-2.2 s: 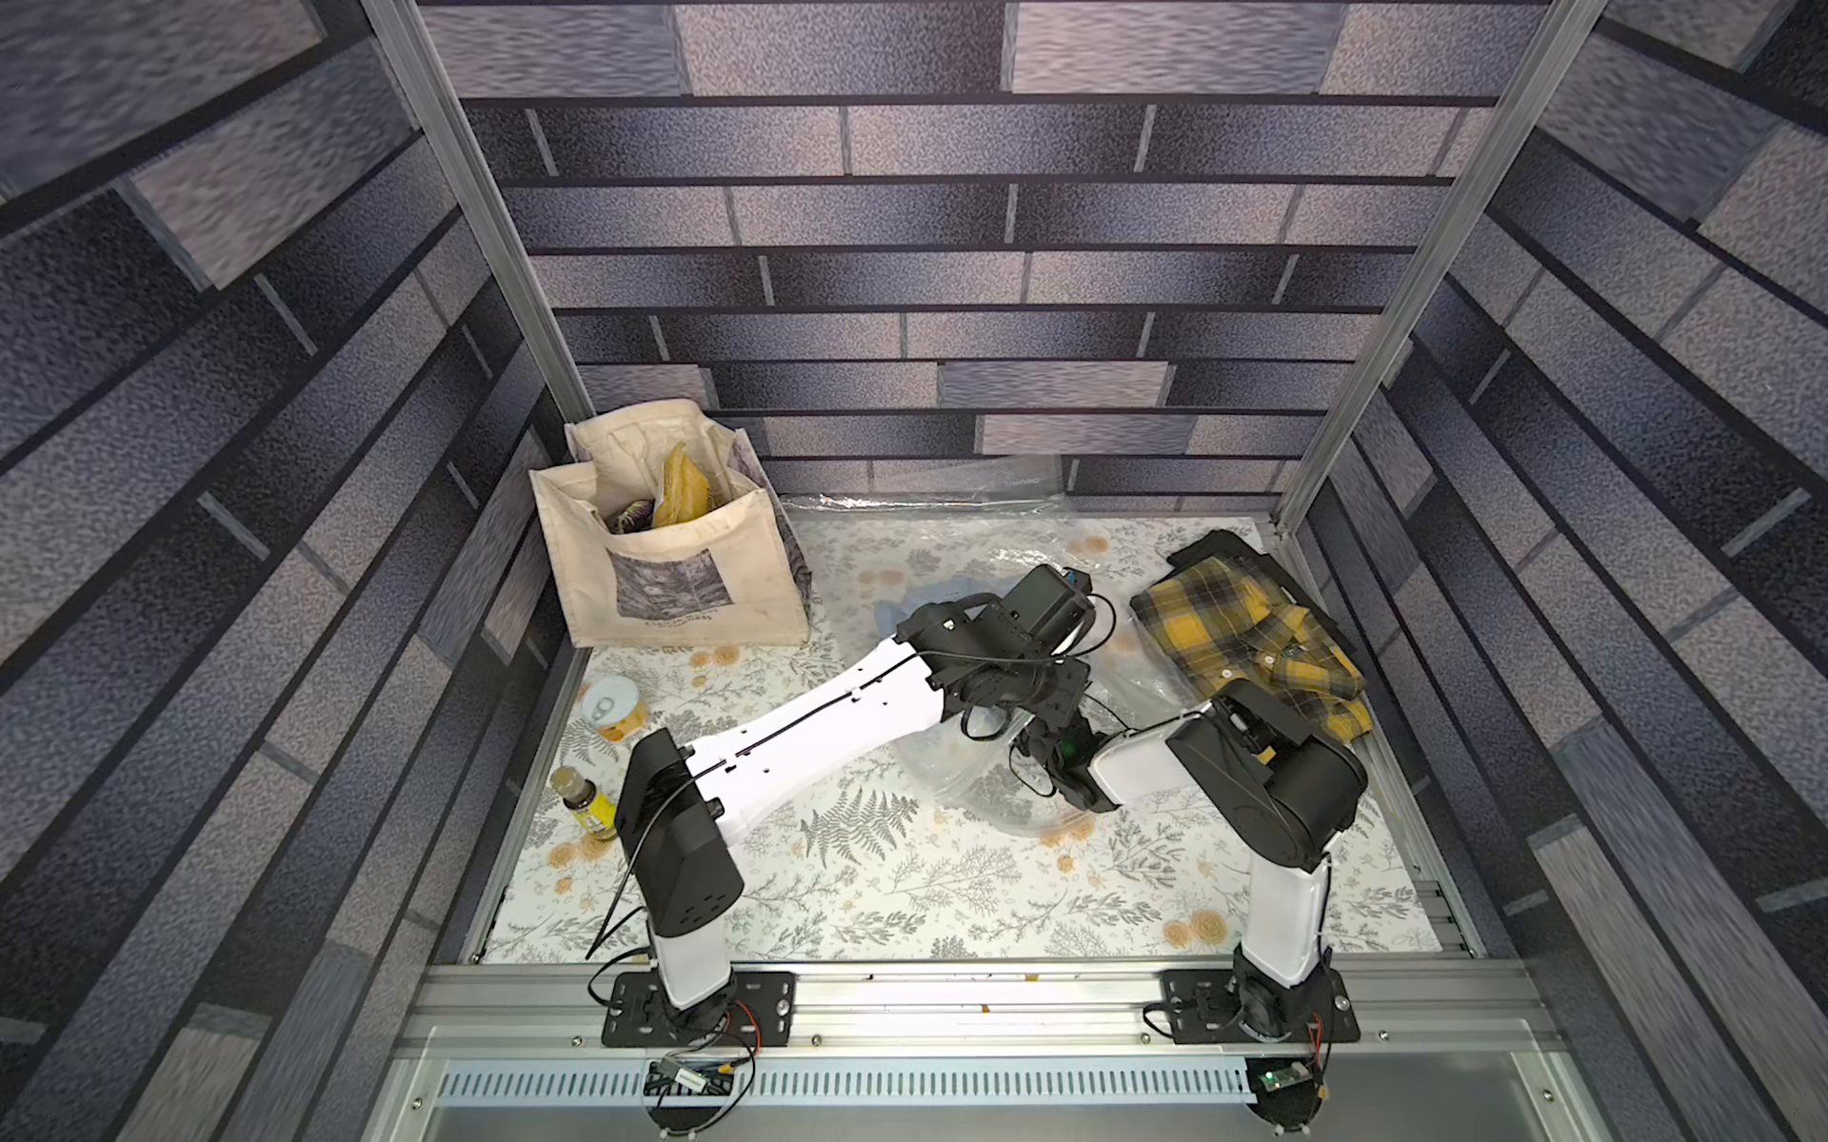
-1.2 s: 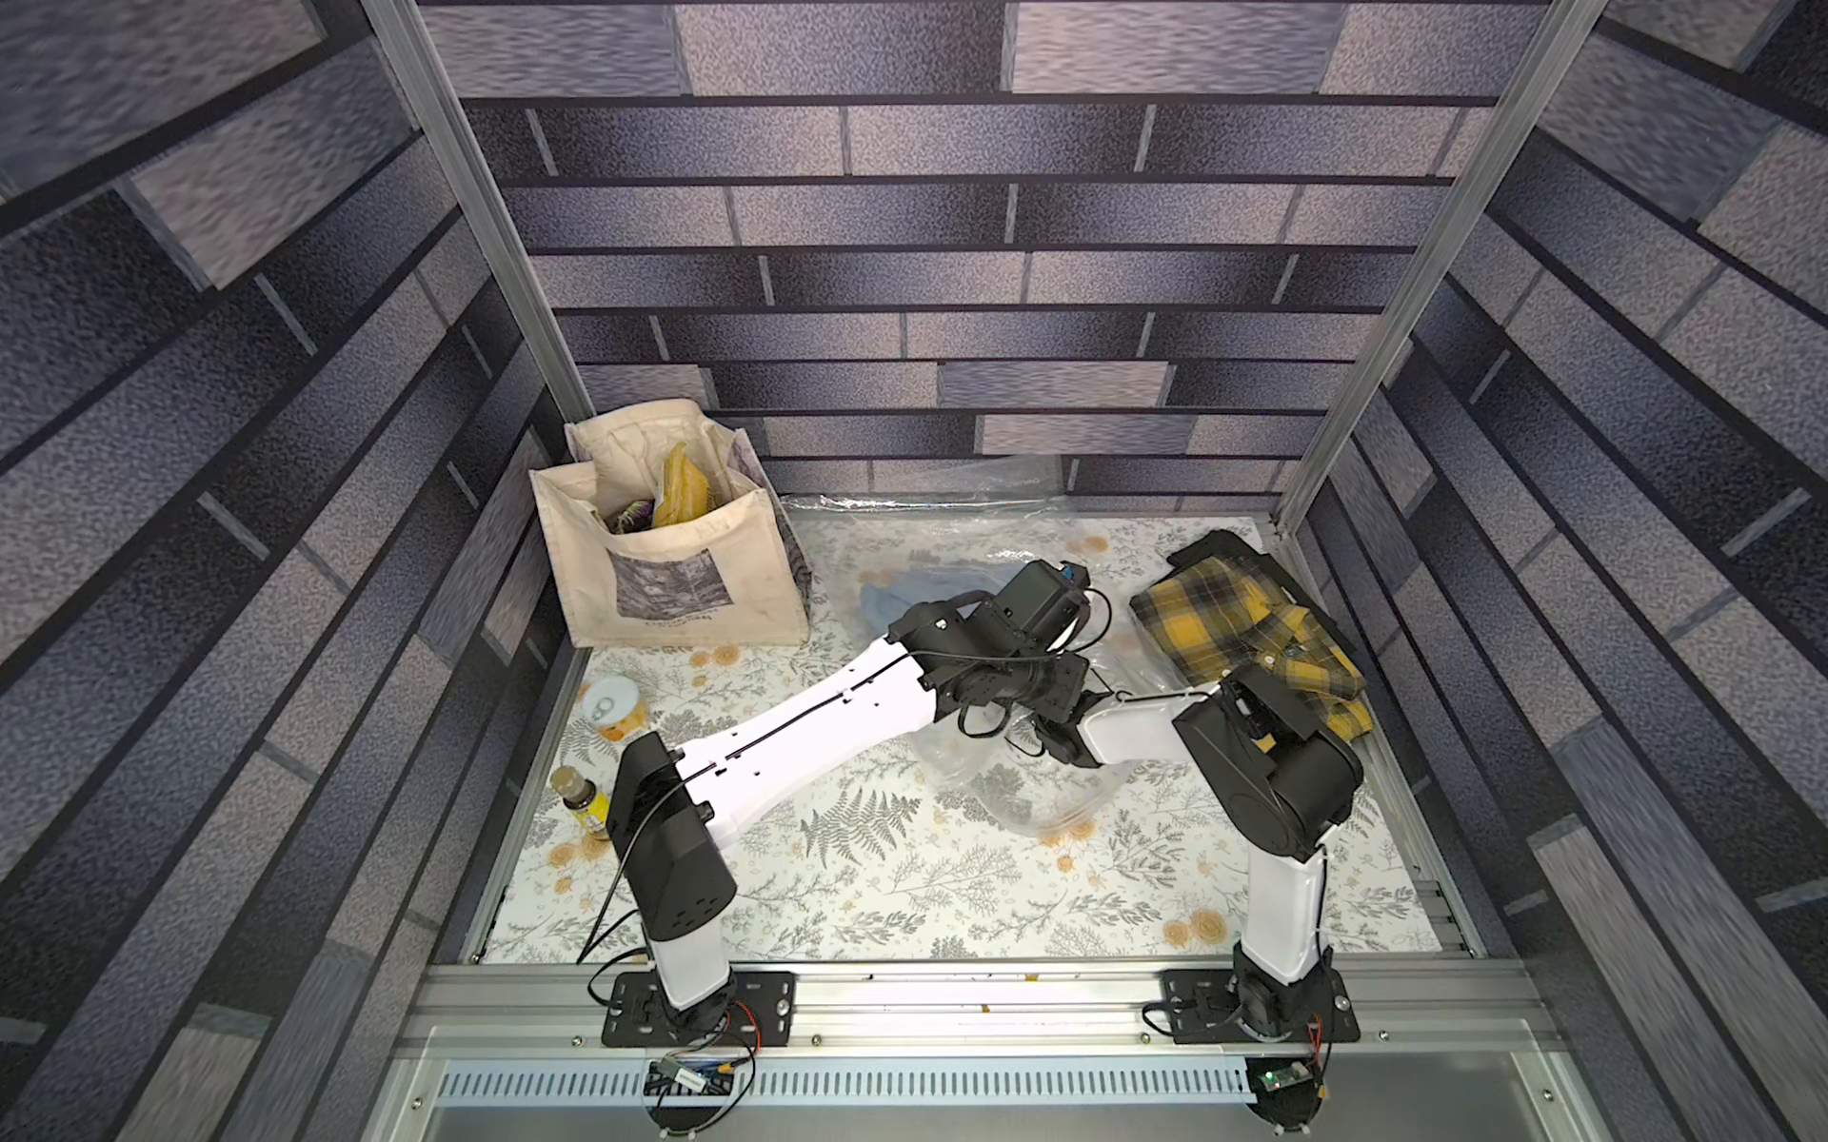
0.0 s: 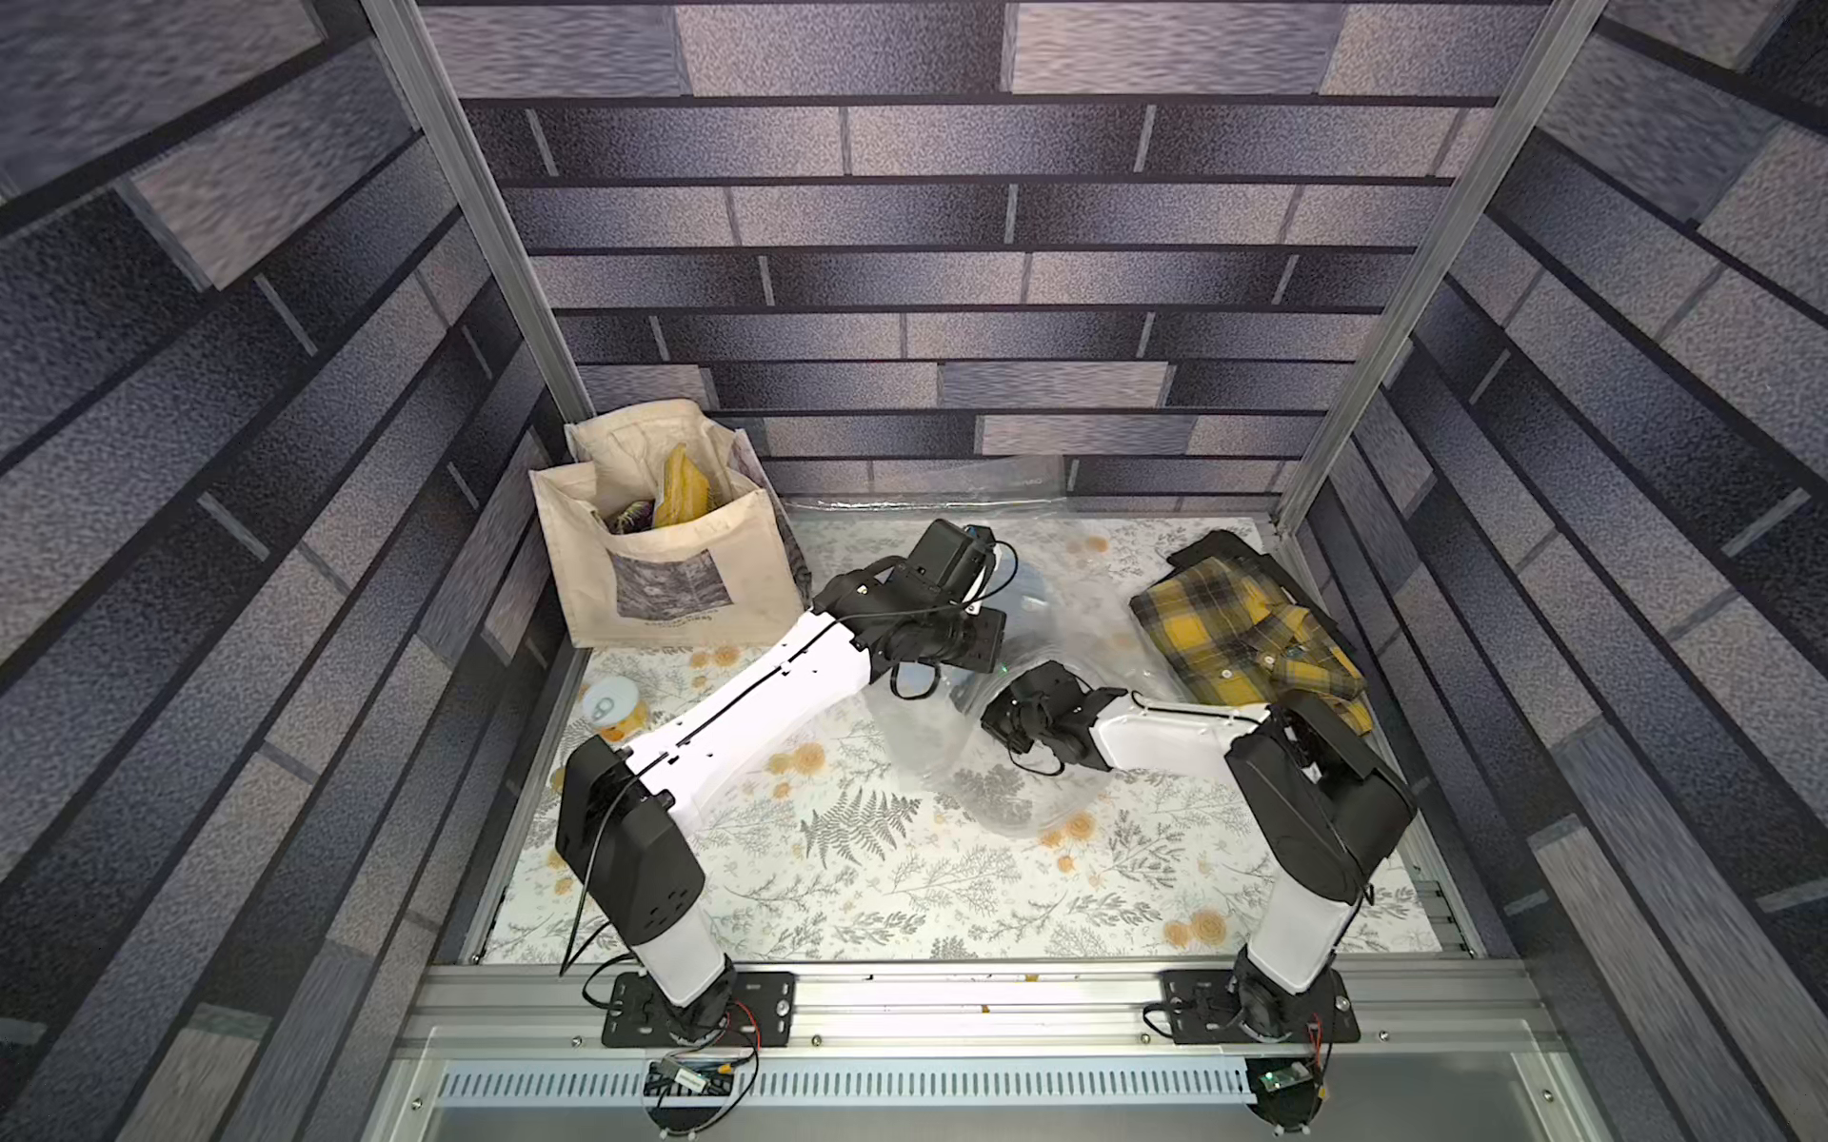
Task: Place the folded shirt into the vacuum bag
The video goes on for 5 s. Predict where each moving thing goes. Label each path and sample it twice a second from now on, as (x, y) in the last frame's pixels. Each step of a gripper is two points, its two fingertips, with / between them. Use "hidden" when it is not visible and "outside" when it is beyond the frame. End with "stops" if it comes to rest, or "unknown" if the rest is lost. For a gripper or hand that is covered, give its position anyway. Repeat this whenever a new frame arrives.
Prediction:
robot's left gripper: (987, 640)/(991, 641) (976, 618)/(980, 619) (967, 626)/(970, 626) (956, 689)/(966, 691) (866, 747)/(908, 747) (829, 763)/(859, 751) (858, 741)/(859, 740) (785, 742)/(812, 735) (852, 680)/(903, 683) (883, 693)/(933, 701) (897, 697)/(944, 704)
robot's right gripper: (951, 694)/(983, 719) (939, 747)/(979, 766) (972, 751)/(1018, 762) (973, 697)/(1020, 698) (1098, 685)/(1144, 704) (1067, 710)/(1111, 727) (1050, 738)/(1093, 752) (1022, 752)/(1066, 763) (1106, 606)/(1161, 618) (1131, 619)/(1165, 623) (1153, 621)/(1157, 621)

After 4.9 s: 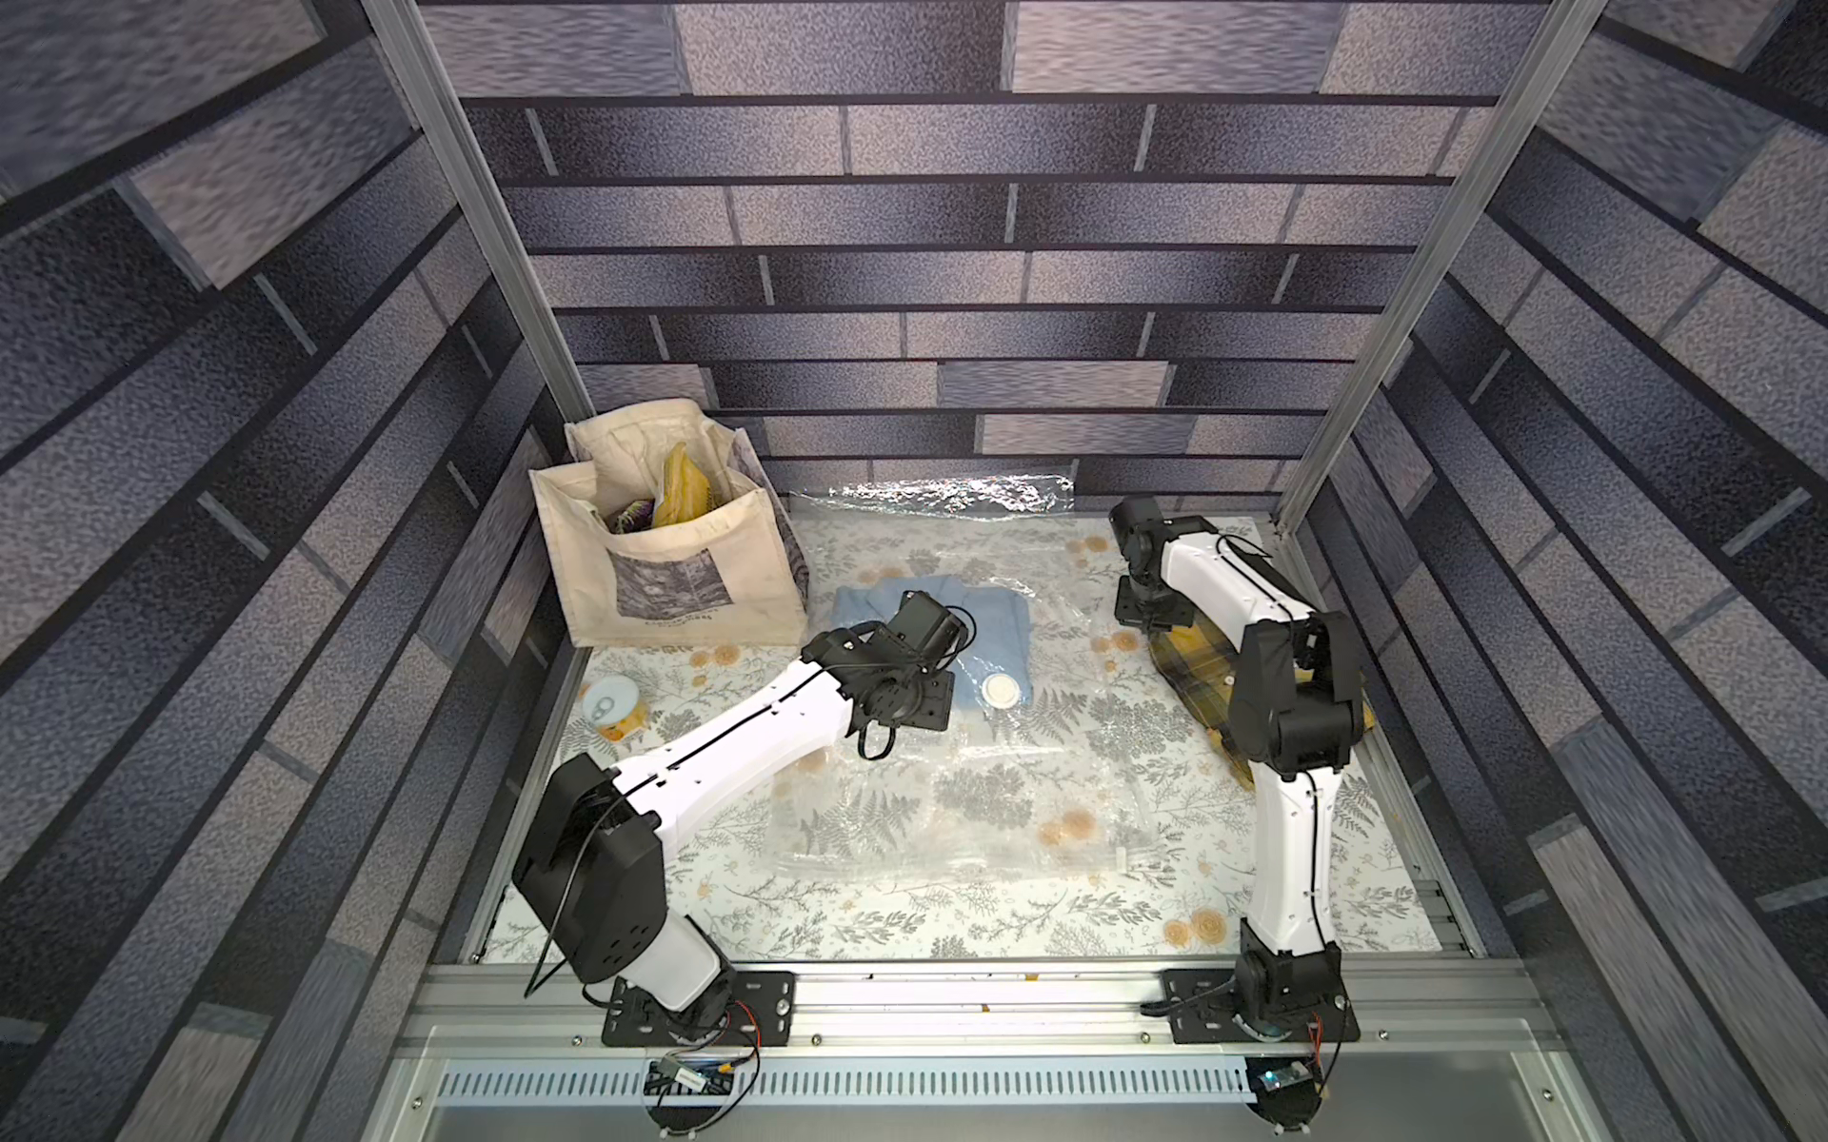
yellow plaid shirt: (1257, 671) (1190, 699) (1080, 751) (1031, 777) stops
black folded shirt: (1240, 605) (1190, 608) (1171, 614) stops
robot's left gripper: (894, 696)/(941, 703) (910, 704)/(955, 711) (851, 717)/(890, 711) (826, 717)/(871, 706) (888, 704)/(936, 706) (919, 707)/(953, 714) (953, 718)/(954, 719) (946, 691)/(947, 690) (922, 718)/(941, 715) (992, 718)/(1033, 731) (1029, 772)/(1062, 782)
robot's right gripper: (1154, 625)/(1157, 625) (1093, 637)/(1096, 637) (984, 720)/(986, 718) (930, 823)/(951, 797) (1049, 759)/(1084, 766) (1118, 811)/(1159, 835) (1122, 808)/(1131, 814) (1126, 799)/(1130, 801) (1104, 785)/(1142, 802) (1120, 805)/(1158, 836) (1108, 789)/(1121, 802)

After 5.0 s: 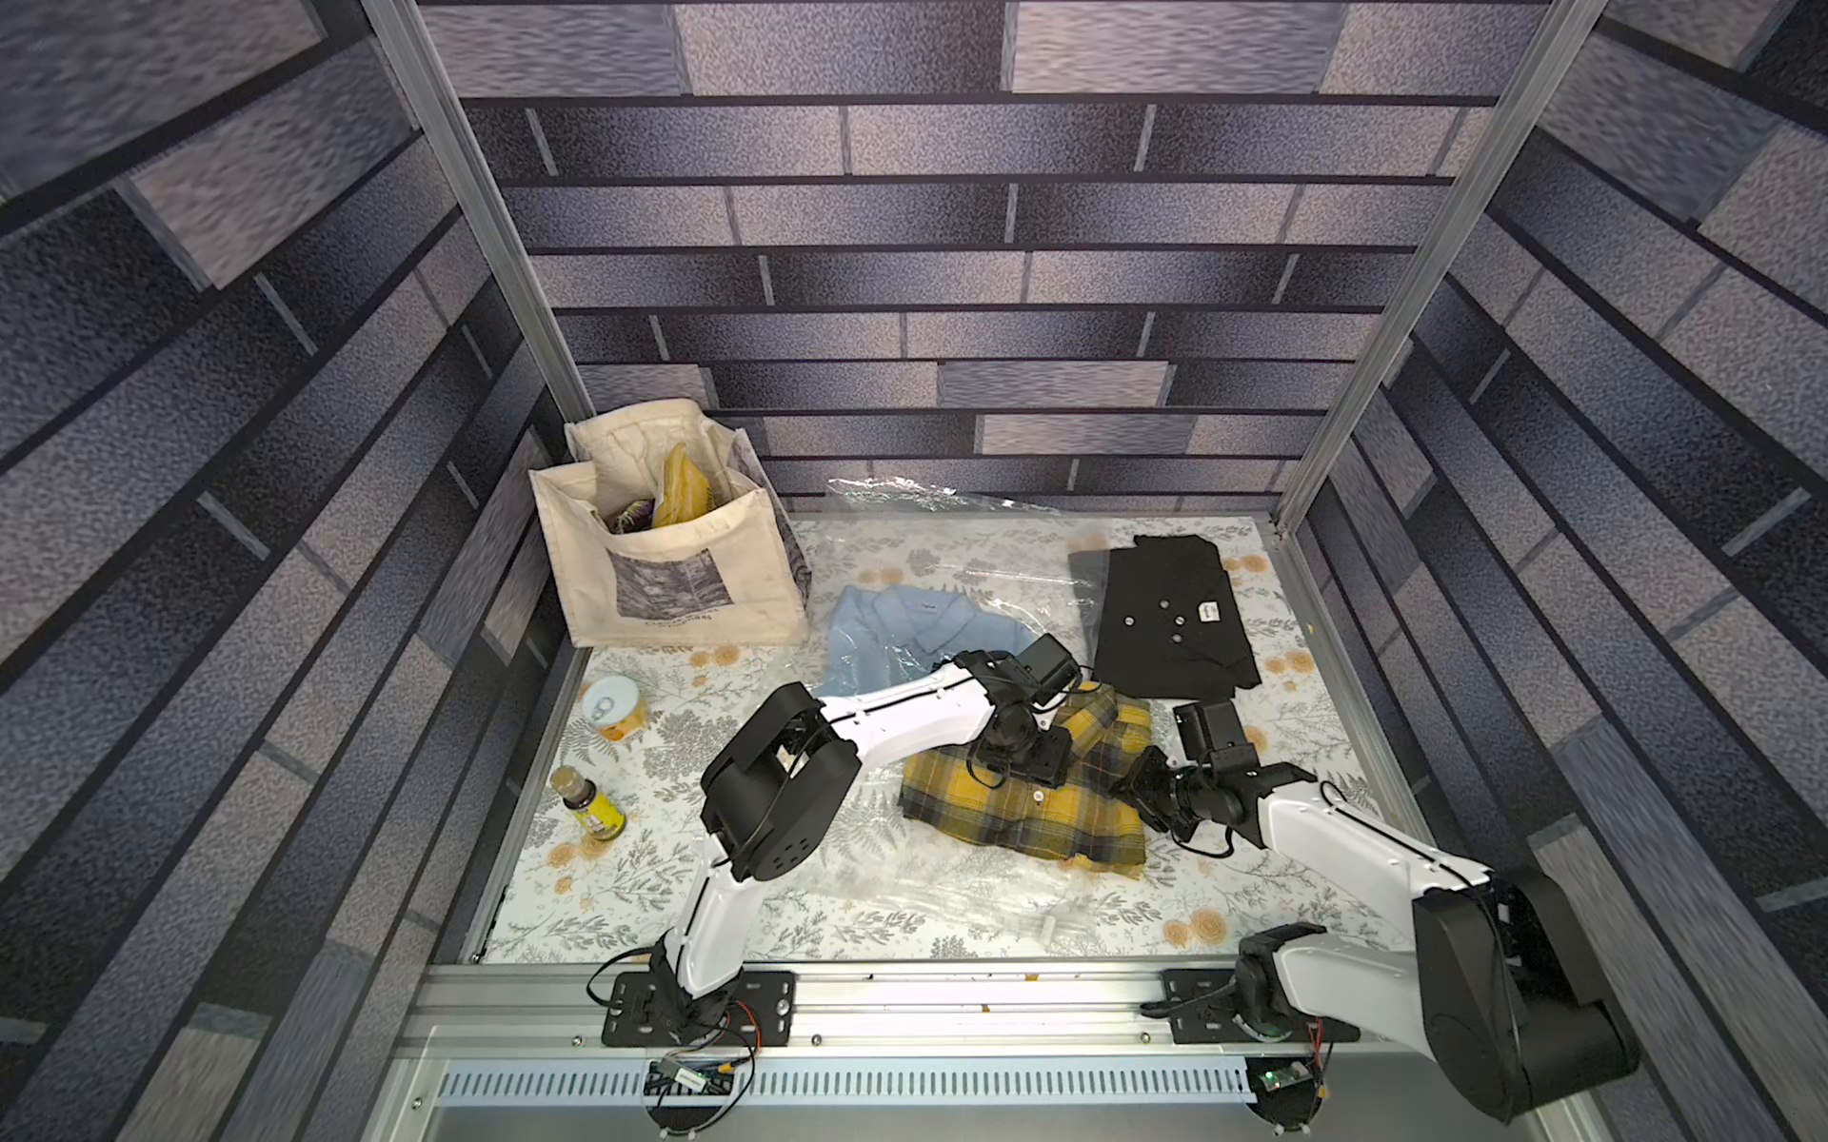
yellow plaid shirt: (1034, 774) (1046, 764) (1039, 770) (1043, 775) (1055, 774) (1046, 773) (1032, 778) (1020, 781) (1033, 764) (1079, 712) (1135, 674)
robot's left gripper: (1030, 771)/(1062, 780) (1017, 739)/(1048, 743) (1008, 751)/(1036, 752) (1080, 779)/(1101, 778) (1004, 757)/(1023, 753) (995, 776)/(1014, 773) (926, 726)/(945, 719) (852, 707)/(874, 699) (806, 709)/(843, 693) (799, 714)/(840, 698) (900, 687)/(937, 681)
robot's right gripper: (1110, 791)/(1120, 801) (1138, 754)/(1143, 756) (1101, 734)/(1107, 734) (1104, 728)/(1111, 728) (1100, 719)/(1107, 719) (1035, 739)/(1041, 738) (991, 764)/(1013, 763) (961, 798)/(1020, 778) (1013, 773)/(1021, 769) (1117, 664)/(1129, 663) (1118, 654)/(1128, 655)

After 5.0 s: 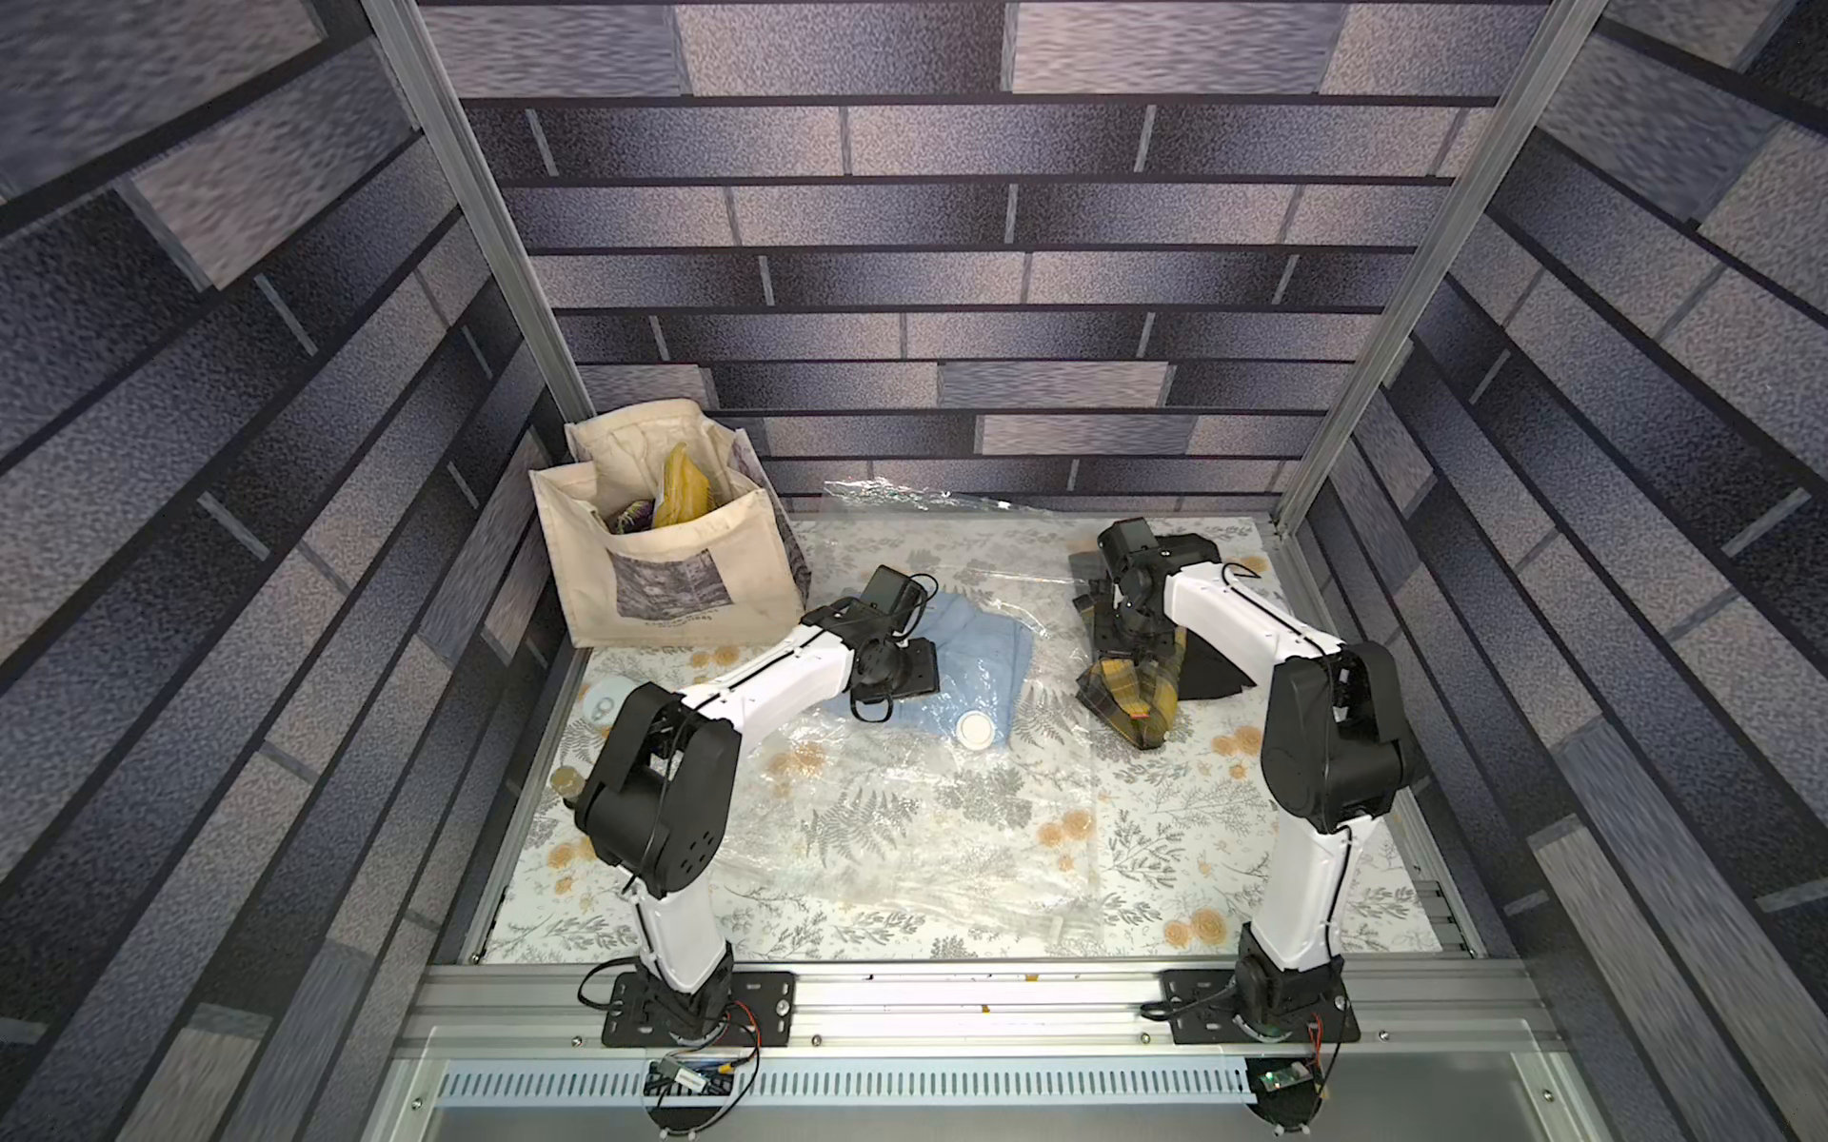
yellow plaid shirt: (1131, 674) (1166, 665) (1151, 674) (1140, 690) (1144, 698) (1133, 709) (1133, 704) (1135, 696) (1137, 688) (1094, 742) (1048, 779)
light blue folded shirt: (931, 665) (934, 664) (961, 652) (977, 643) stops
clear plastic vacuum bag: (940, 711) (943, 709) (964, 696) (978, 688) (980, 688) (980, 688) (980, 686) (982, 683) stops
black folded shirt: (1171, 614) (1199, 614) (1211, 612) stops
robot's left gripper: (897, 686)/(936, 680) (912, 703)/(948, 696) (988, 684)/(1019, 672) (980, 679)/(1022, 677) (1019, 817)/(1052, 880) (1007, 819)/(1025, 875) (951, 799)/(968, 834) (961, 804)/(963, 809) (985, 737)/(986, 738) (996, 690)/(1000, 692) (1000, 685)/(1004, 686)
robot's right gripper: (1118, 651)/(1128, 652) (1167, 658)/(1178, 659) (1137, 627)/(1147, 630) (1147, 646)/(1158, 649) (1145, 672)/(1156, 676) (1133, 691)/(1144, 694) (1133, 691)/(1143, 693) (1131, 680)/(1142, 682) (1129, 678)/(1140, 679) (1080, 744)/(1090, 744) (1032, 781)/(1042, 779)

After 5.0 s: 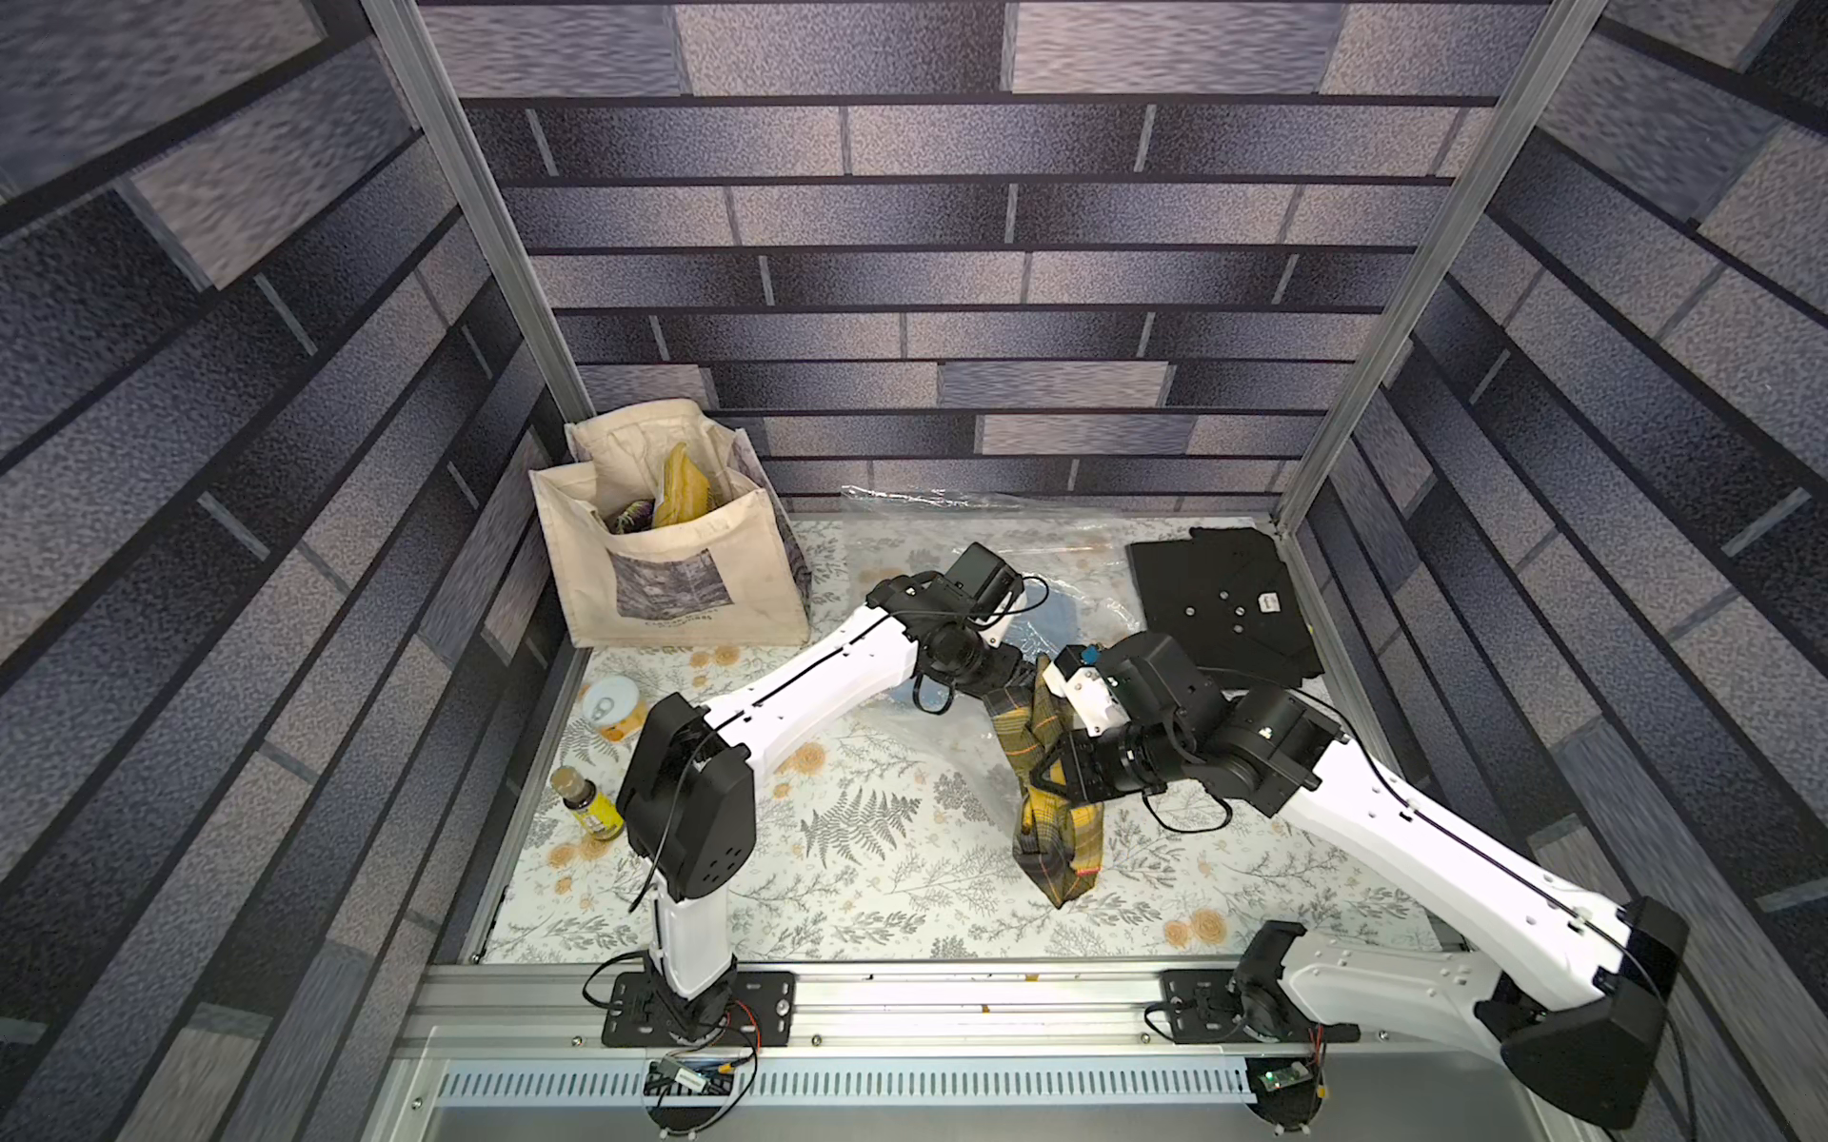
yellow plaid shirt: (1048, 779) (1071, 825) (1008, 831) (1048, 848) (1031, 779) (1027, 786) (1022, 770) (1034, 774) stops
robot's left gripper: (1000, 685)/(1004, 686) (1024, 671)/(1025, 672) (1024, 644)/(1025, 644) (1038, 648)/(1039, 649) (1034, 659)/(1036, 659) (1048, 667)/(1049, 667) (1044, 656)/(1045, 656) stops
robot's right gripper: (1032, 781)/(1042, 779) (1057, 829)/(1067, 827) (994, 827)/(1003, 822) (1035, 839)/(1045, 837) (1020, 762)/(1031, 761) (1012, 763)/(1022, 762) (1006, 747)/(1016, 746) (1008, 751)/(1018, 749) (1001, 731)/(1011, 729) (1009, 743)/(1037, 737) (1004, 743)/(1014, 739)

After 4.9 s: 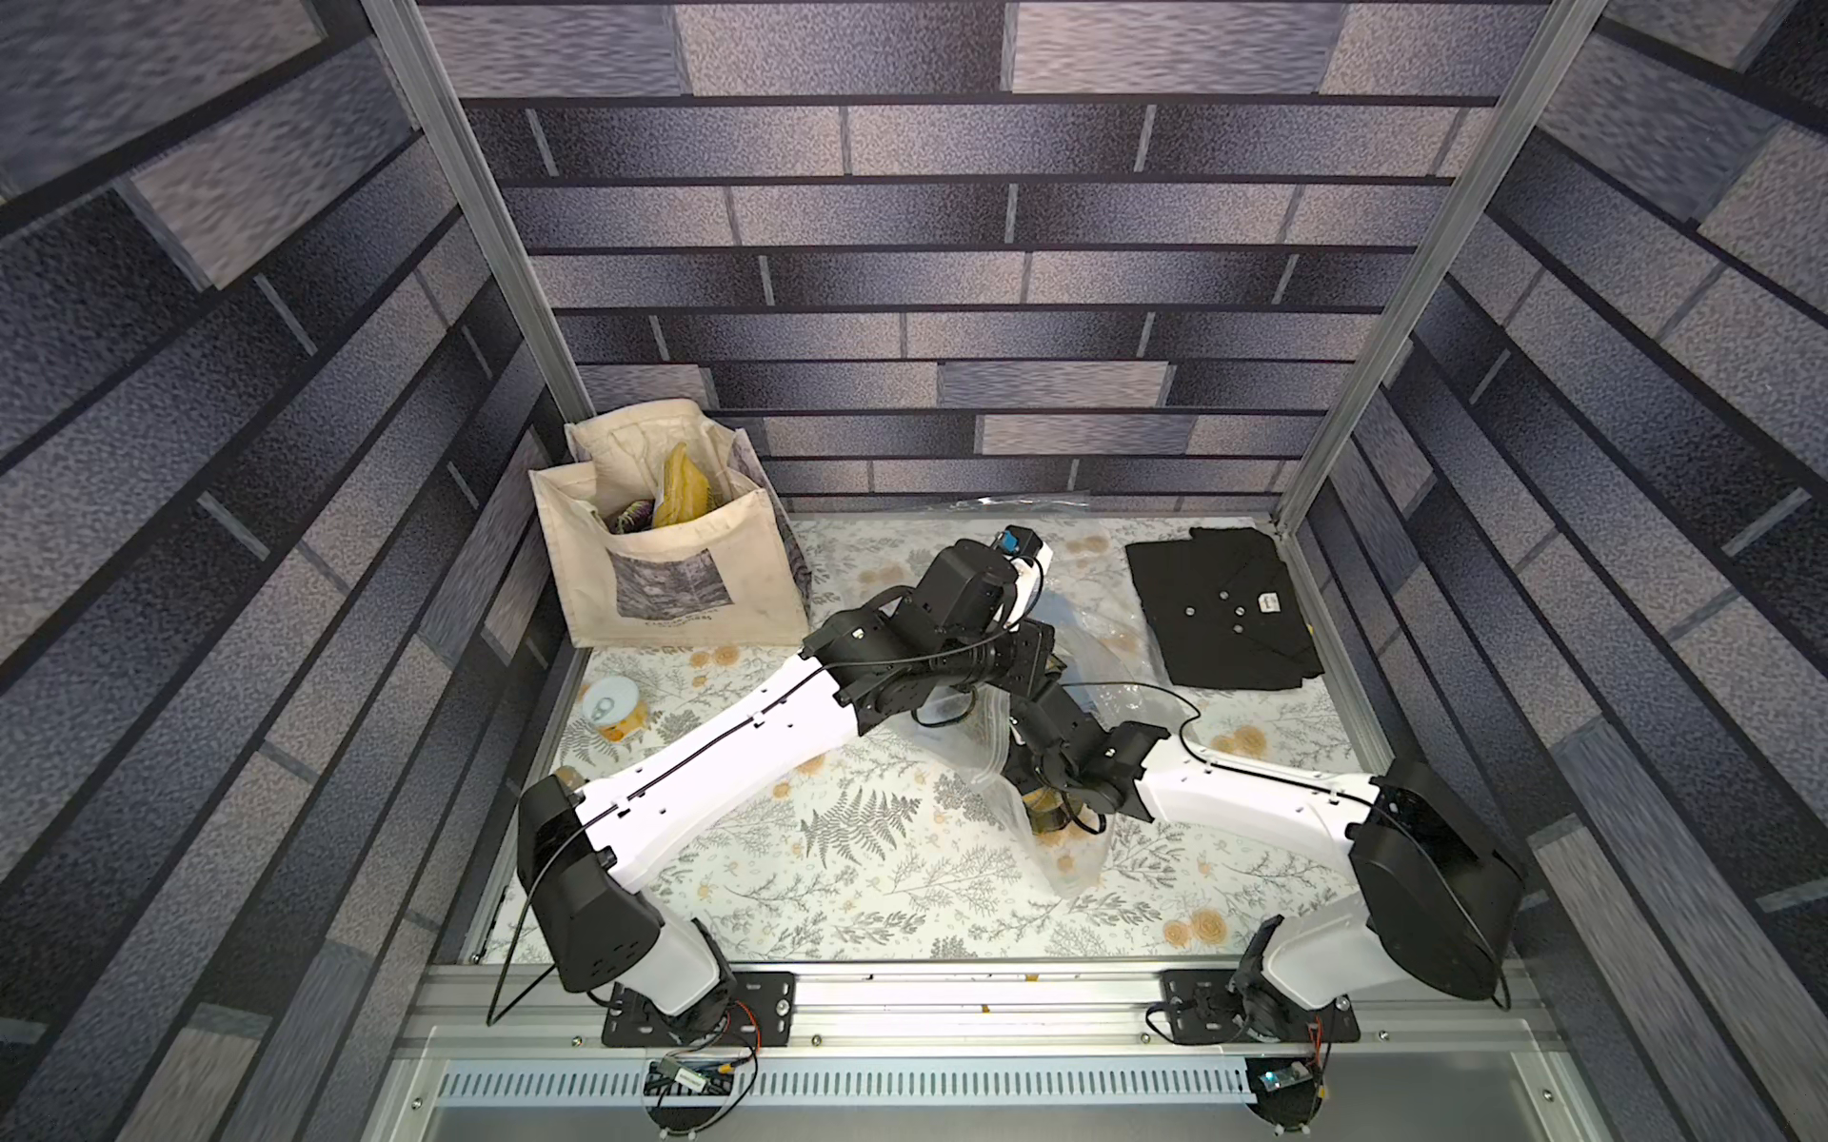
yellow plaid shirt: (1040, 771) (1025, 731) (1013, 720) (1007, 712) (1003, 712) (998, 714) (1009, 716) (1023, 724) (1015, 719) (1002, 713) (990, 706)
robot's left gripper: (1052, 646)/(1053, 647) (1056, 635)/(1057, 635) (1059, 644)/(1060, 645) (1058, 656)/(1059, 657) (1065, 652)/(1066, 652) (1072, 652)/(1073, 652) (1068, 646)/(1069, 646) (1092, 647)/(1093, 648) (1091, 702)/(1092, 703) stops
robot's right gripper: (1004, 747)/(1014, 743) (997, 697)/(1007, 694) (976, 697)/(985, 695) (957, 693)/(974, 689) (967, 709)/(1016, 698) (1020, 703)/(1064, 700) (1064, 671)/(1121, 679) (1076, 690)/(1135, 700) (1062, 756)/(1103, 777) (1049, 768)/(1073, 789) (1018, 705)/(1019, 707)

